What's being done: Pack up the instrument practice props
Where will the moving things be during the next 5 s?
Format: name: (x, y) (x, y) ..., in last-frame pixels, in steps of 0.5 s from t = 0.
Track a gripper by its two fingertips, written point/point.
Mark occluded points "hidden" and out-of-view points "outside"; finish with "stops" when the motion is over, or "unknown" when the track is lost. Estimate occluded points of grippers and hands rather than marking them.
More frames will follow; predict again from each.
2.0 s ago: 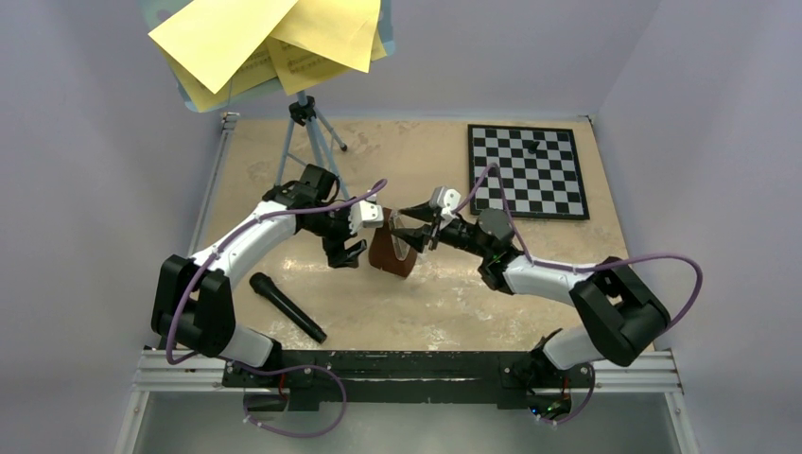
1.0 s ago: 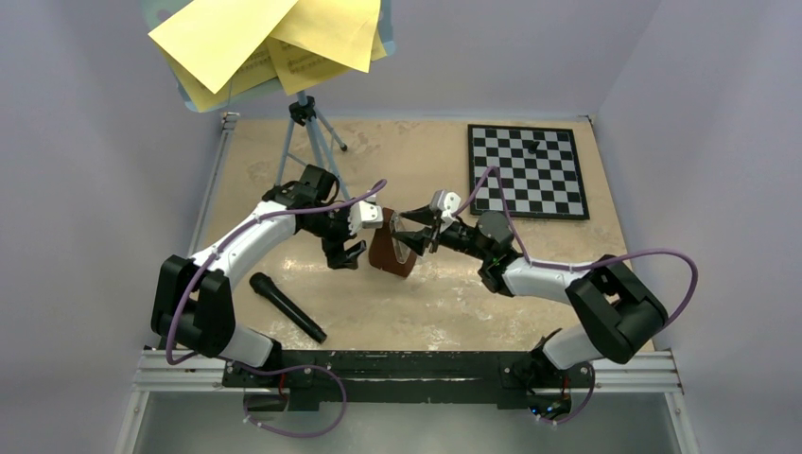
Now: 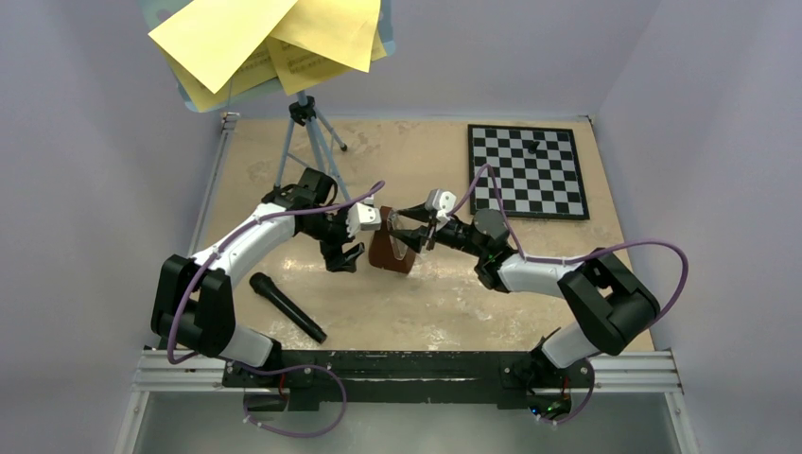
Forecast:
brown wooden metronome: (392, 243) (391, 247) (391, 249) (390, 250) (395, 249) (389, 257) (384, 262) stops
robot's left gripper: (352, 242)/(356, 269) (354, 240)/(358, 267) (355, 241)/(359, 268) (377, 217)/(383, 247) (389, 226)/(394, 250) (385, 234)/(381, 259) (381, 238)/(374, 264) stops
robot's right gripper: (389, 230)/(396, 213) (394, 233)/(400, 216) (396, 235)/(400, 218) (400, 243)/(403, 226) (412, 235)/(416, 218) (408, 242)/(409, 224) (384, 239)/(387, 220) (386, 246)/(390, 228) stops

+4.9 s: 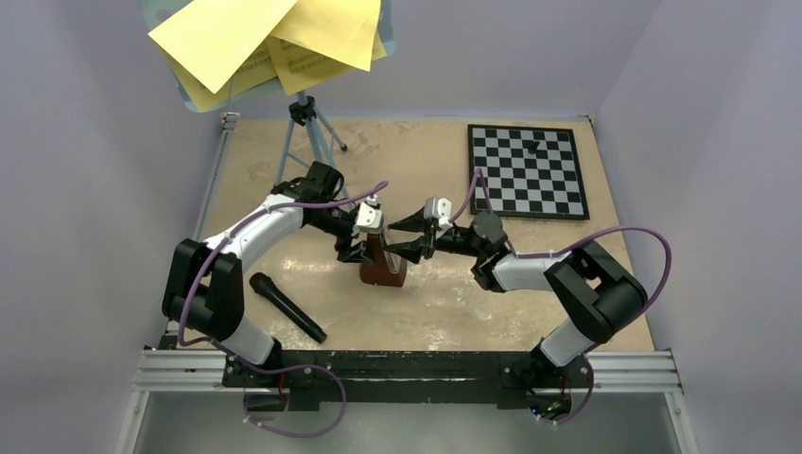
robot's right gripper: (383, 245)/(386, 227) (384, 247)/(386, 228) (382, 245)/(384, 227) (380, 243)/(381, 225) (380, 243)/(381, 225) (380, 242)/(381, 223) (378, 241)/(378, 223) (382, 241)/(382, 223) (390, 256)/(388, 225) (406, 257)/(408, 226) (398, 227)/(398, 227)

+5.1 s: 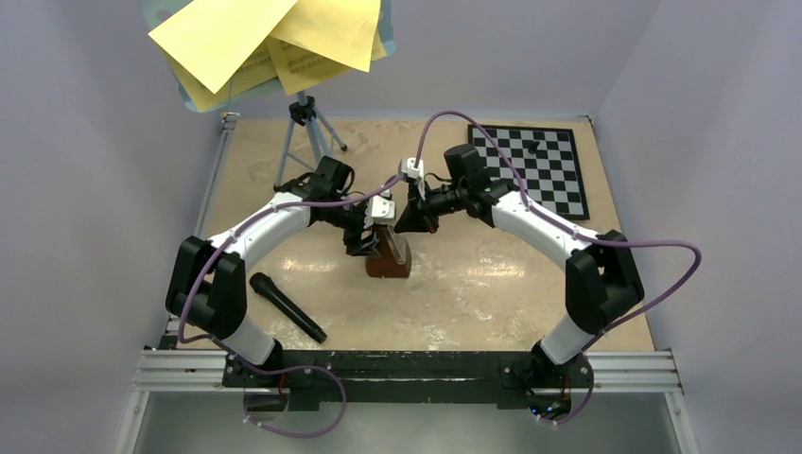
brown wooden metronome: (388, 252) (388, 252) (388, 250) (388, 248) (389, 247) (392, 242) (391, 244) (396, 239) stops
robot's left gripper: (384, 229)/(382, 254) (384, 228)/(383, 254) (375, 221)/(377, 255) (351, 230)/(358, 253) (374, 256)/(374, 256) (370, 228)/(370, 228) (354, 236)/(359, 260) (374, 250)/(379, 266) (370, 220)/(378, 241) (356, 242)/(369, 269) (362, 235)/(382, 244)
robot's right gripper: (394, 230)/(394, 230) (408, 224)/(408, 224) (421, 214)/(421, 214) (408, 191)/(409, 191) (395, 216)/(395, 216) (408, 224)/(409, 224) (425, 217)/(426, 216) (413, 196)/(413, 196) (416, 210)/(417, 210) (416, 206)/(423, 193) (394, 194)/(403, 180)

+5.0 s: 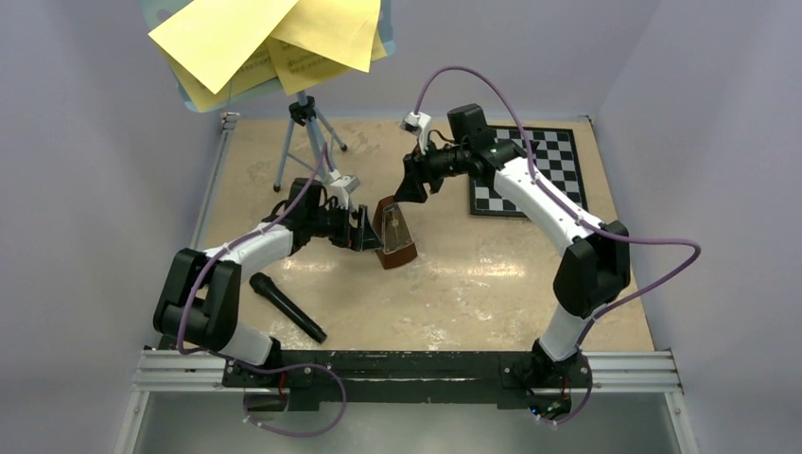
robot's left gripper: (363, 239)/(383, 244) (361, 248)/(378, 240) (367, 249)/(367, 249) (369, 246)/(369, 246) (369, 246)/(369, 246) (368, 243)/(370, 241) (369, 243)/(370, 242) (372, 244)/(373, 243) (375, 244)/(375, 244) (380, 243)/(380, 243) (375, 252)/(391, 254)
robot's right gripper: (395, 198)/(403, 184) (386, 197)/(395, 193) (387, 196)/(391, 195) (388, 197)/(395, 194) (405, 186)/(397, 153) (396, 222)/(382, 192) (393, 219)/(386, 205) (389, 221)/(383, 207) (390, 218)/(386, 203) (390, 219)/(386, 204) (403, 214)/(399, 198)

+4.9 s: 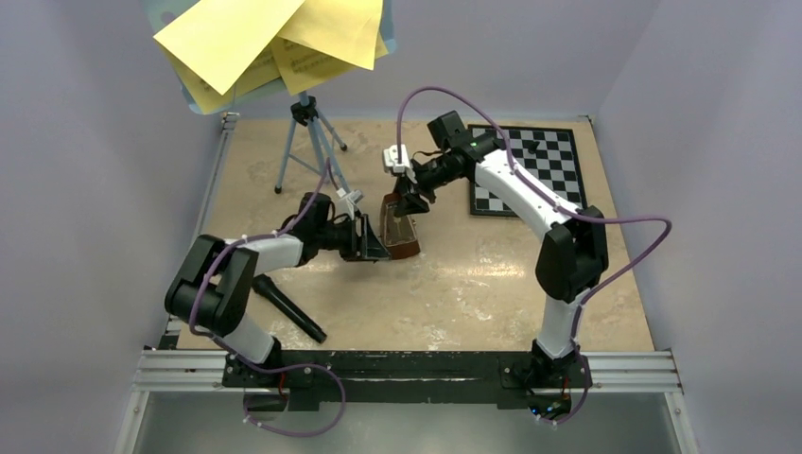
brown wooden metronome: (400, 228) (403, 230) (411, 238) (421, 243) (424, 243) (425, 242) (426, 242) (425, 242) (471, 256) (523, 257) (539, 256)
robot's left gripper: (379, 257)/(390, 255) (378, 240)/(388, 268) (387, 240)/(394, 271) (393, 238)/(400, 270) (402, 245)/(406, 276) (400, 248)/(407, 271) (401, 249)/(407, 270) (390, 240)/(403, 271) (384, 227)/(399, 259) (375, 227)/(389, 260) (375, 223)/(386, 257)
robot's right gripper: (398, 213)/(395, 198) (413, 209)/(410, 195) (419, 216)/(416, 201) (436, 226)/(434, 211) (439, 227)/(436, 211) (437, 227)/(435, 211) (437, 226)/(435, 210) (438, 225)/(437, 210) (470, 238)/(470, 222) (535, 242)/(538, 225) (552, 247)/(554, 226)

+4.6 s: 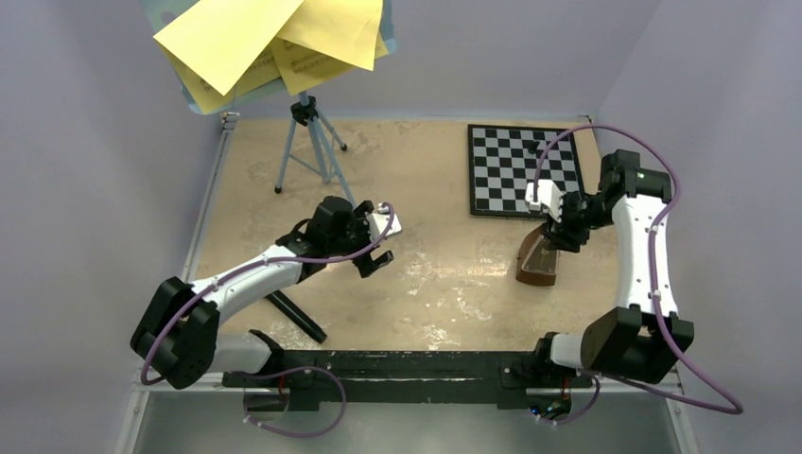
yellow sheet of music: (228, 31) (228, 31) (228, 31) (228, 31) (228, 31) (221, 29) (199, 23) (166, 18) (95, 18) (231, 86) (342, 184)
robot's left gripper: (375, 228)/(388, 261) (373, 218)/(384, 253) (346, 181)/(364, 222) (243, 116)/(280, 154) (220, 51)/(248, 81) (221, 40)/(227, 47) outside outside outside (152, 86)/(152, 86) (296, 219)/(296, 219)
robot's right gripper: (546, 245)/(548, 228) (553, 247)/(557, 218) (523, 227)/(537, 189) (477, 186)/(497, 149) (448, 176)/(463, 141) (444, 180)/(458, 147) (442, 187)/(456, 154) (442, 193)/(456, 161) (440, 195)/(452, 162) (442, 197)/(455, 164) (470, 197)/(494, 160)

